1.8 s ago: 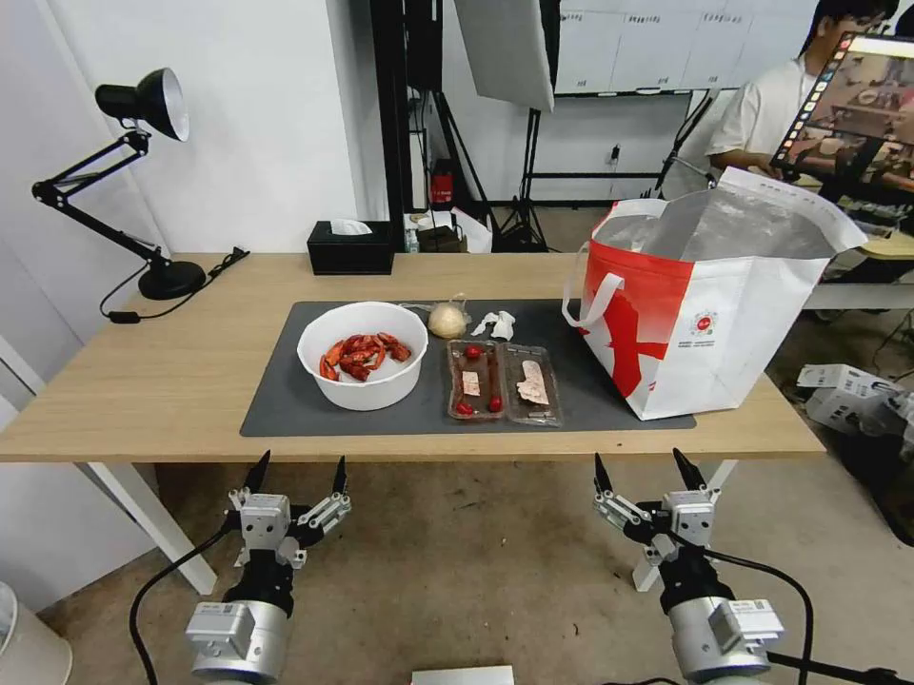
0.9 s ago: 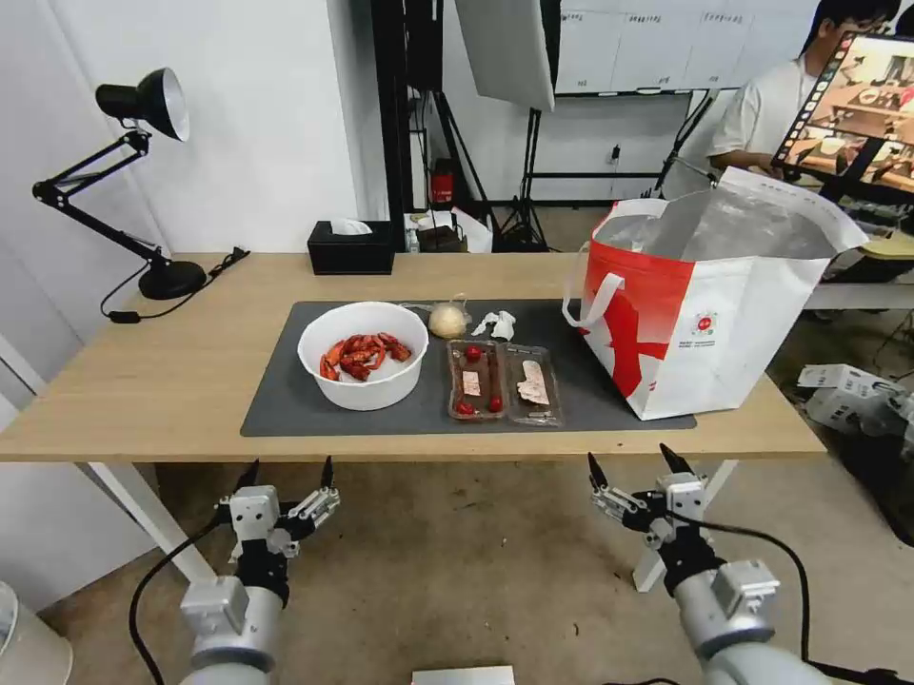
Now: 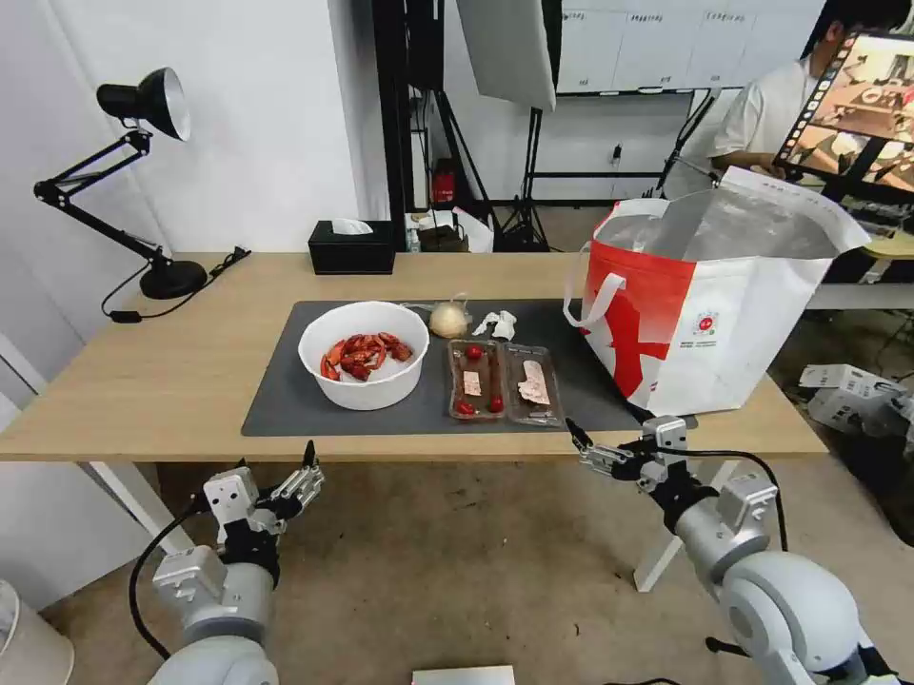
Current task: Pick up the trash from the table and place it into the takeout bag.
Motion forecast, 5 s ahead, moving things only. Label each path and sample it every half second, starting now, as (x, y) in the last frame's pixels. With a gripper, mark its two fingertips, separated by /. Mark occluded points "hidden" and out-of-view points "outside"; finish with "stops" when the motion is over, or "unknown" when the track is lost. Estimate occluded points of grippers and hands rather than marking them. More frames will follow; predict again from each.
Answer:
robot's left gripper: (242, 468)/(312, 447) (240, 464)/(311, 442) (244, 465)/(314, 444) (243, 466)/(314, 445) (241, 466)/(312, 445) (253, 469)/(322, 450) (253, 473)/(323, 454) (251, 478)/(320, 459) (251, 483)/(319, 463) stops
robot's right gripper: (646, 411)/(582, 429) (630, 405)/(570, 420) (626, 416)/(566, 429) (621, 417)/(562, 430) (589, 425)/(561, 388) (540, 448)/(528, 398) (522, 437)/(507, 388) (513, 435)/(500, 384) stops

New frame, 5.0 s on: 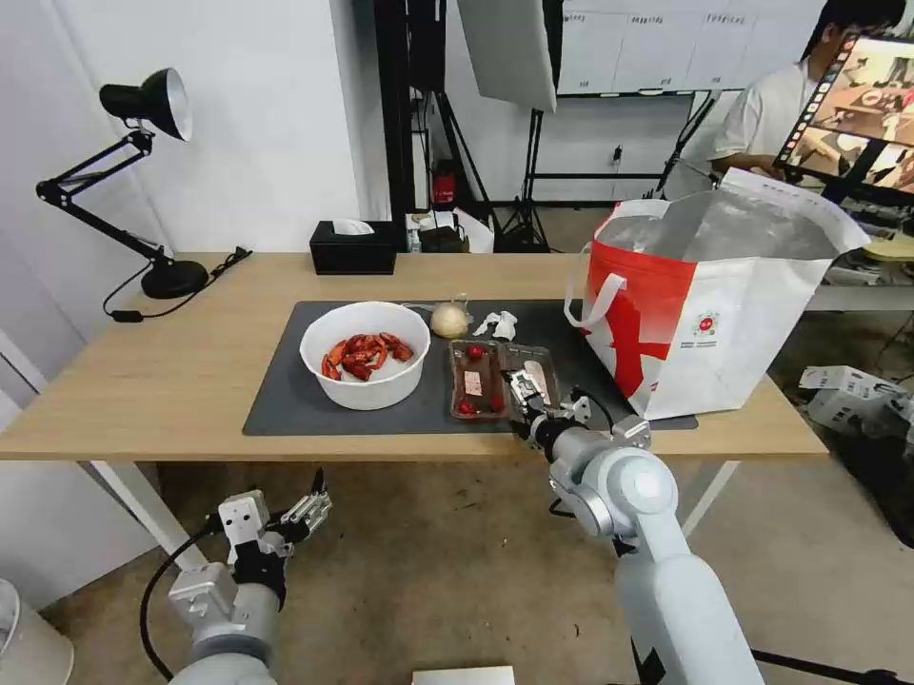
clear plastic clamshell container: (504, 381) (490, 370) (477, 372) stops
robot's left gripper: (250, 487)/(319, 468) (251, 492)/(320, 472) (251, 491)/(320, 471) (246, 484)/(316, 465) (250, 469)/(320, 451) (278, 469)/(341, 451) (322, 447)/(371, 425) (378, 419)/(416, 394) (432, 404)/(470, 380) stops
robot's right gripper: (514, 429)/(500, 378) (526, 415)/(512, 365) (493, 393)/(464, 356) (505, 339)/(468, 314) (480, 296)/(458, 309) (459, 336)/(459, 337) (461, 348)/(461, 348) (457, 347)/(457, 347) (469, 345)/(469, 346) (473, 349)/(473, 350) (476, 351)/(476, 351)

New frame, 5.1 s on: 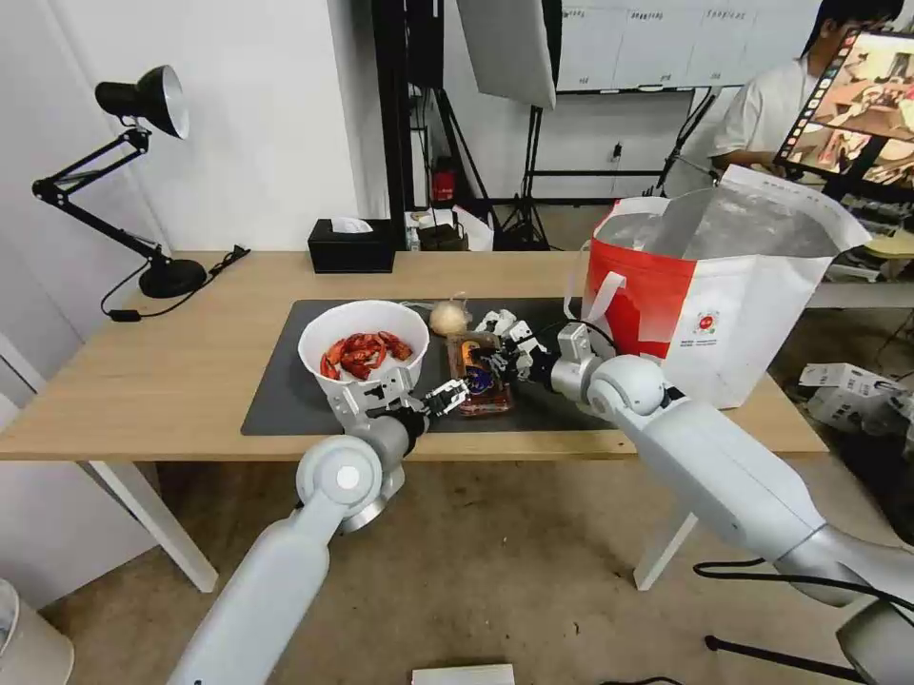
clear plastic clamshell container: (478, 375) (478, 375) (484, 361) (494, 337) (503, 312) (544, 209) (628, 142) (695, 174) hidden hidden hidden
robot's left gripper: (431, 401)/(473, 377) (433, 400)/(476, 376) (456, 397)/(481, 383) (463, 396)/(466, 394) (469, 387)/(469, 387) (492, 296)/(493, 295) (626, 169)/(626, 169) (675, 207)/(675, 207) (659, 209)/(693, 223) (604, 197)/(676, 220) (466, 261)/(530, 279)
robot's right gripper: (475, 352)/(475, 352) (472, 352)/(471, 352) (476, 350)/(476, 350) (480, 351)/(480, 351) (491, 336)/(491, 336) (592, 369)/(591, 369) (631, 451)/(595, 458) (630, 449)/(568, 463) (634, 441)/(572, 455) (635, 433)/(573, 446) (660, 413)/(594, 423)

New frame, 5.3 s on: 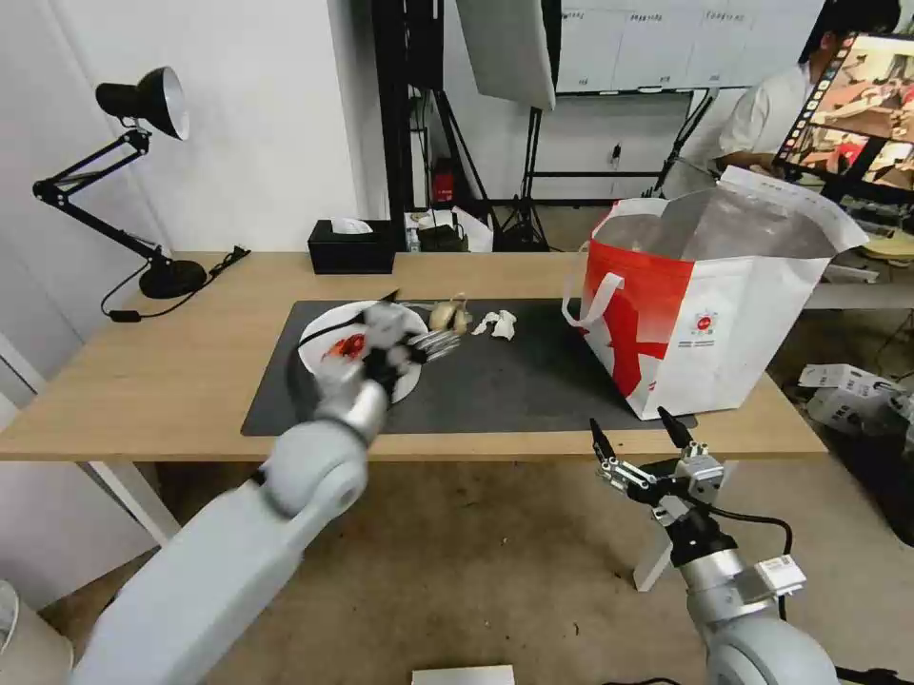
robot's left gripper: (377, 303)/(441, 317) (273, 391)/(345, 398) (258, 453)/(329, 461) (265, 478)/(334, 486) (265, 475)/(334, 483) (264, 474)/(334, 482) (268, 462)/(337, 470) stops
robot's right gripper: (660, 409)/(594, 421) (659, 412)/(593, 425) (654, 440)/(588, 453) (664, 456)/(596, 465) (665, 457)/(598, 464) (645, 447)/(579, 458) (580, 337)/(524, 364) (539, 309)/(489, 328) (534, 315)/(487, 325) (527, 316)/(481, 323) (521, 321)/(490, 326)

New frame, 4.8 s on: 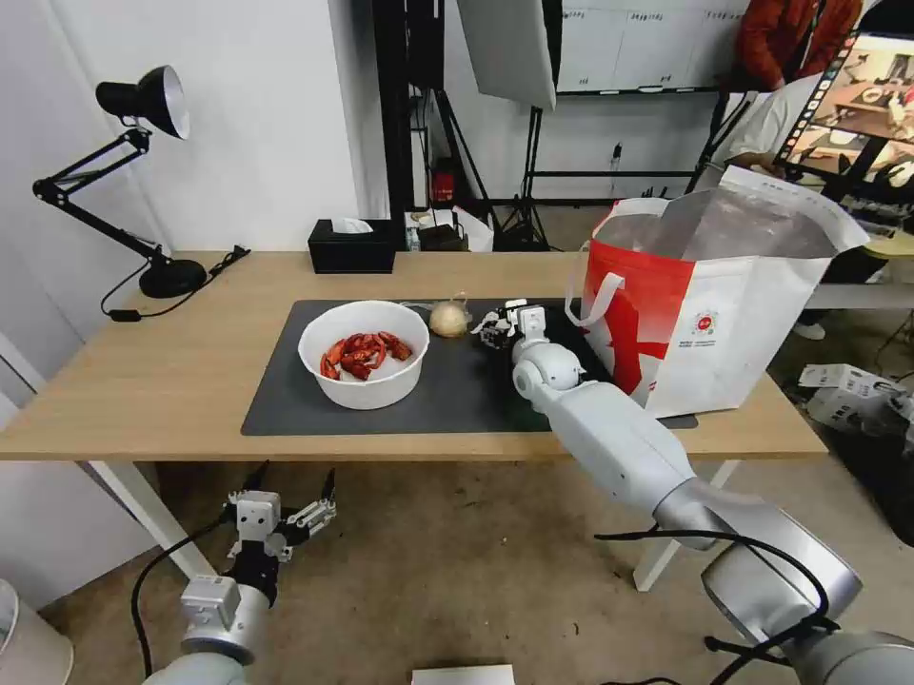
crumpled white tissue: (497, 325) (500, 323) (502, 311) (592, 226) (680, 196) (677, 208) hidden hidden hidden hidden hidden
robot's left gripper: (264, 465)/(334, 471) (270, 465)/(339, 472) (278, 470)/(347, 476) (282, 472)/(351, 478) (287, 472)/(356, 478) (284, 469)/(354, 475) (288, 467)/(358, 474) (277, 463)/(349, 468) (266, 472)/(338, 474) (269, 477)/(340, 478) (272, 479)/(343, 480)
robot's right gripper: (524, 319)/(487, 325) (513, 323)/(500, 325) (503, 305)/(502, 305) (604, 179)/(604, 179) (694, 194)/(691, 194) (714, 209)/(673, 205) (734, 213)/(662, 207) (655, 231)/(584, 242) (623, 407)/(559, 420) (627, 444)/(561, 455) (626, 452)/(560, 463)

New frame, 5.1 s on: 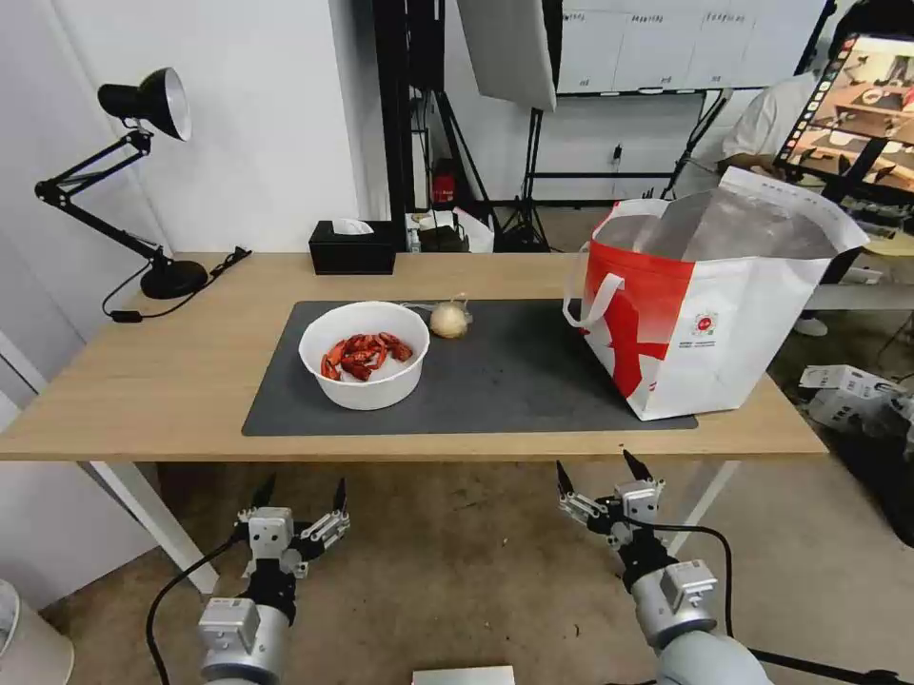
beige bun in plastic wrap: (447, 318) (447, 318) (447, 318) (447, 318) (447, 318) (447, 318) (452, 314) (477, 292) (549, 244) (642, 221) (698, 207)
robot's right gripper: (626, 453)/(560, 464) (601, 431)/(539, 444) (549, 300)/(495, 316) (486, 282)/(439, 295) (467, 285)/(423, 300) (458, 306)/(418, 321) (458, 312)/(439, 319) (471, 291)/(466, 292) (546, 239)/(541, 240) (705, 176)/(699, 177) (714, 205)/(686, 209)

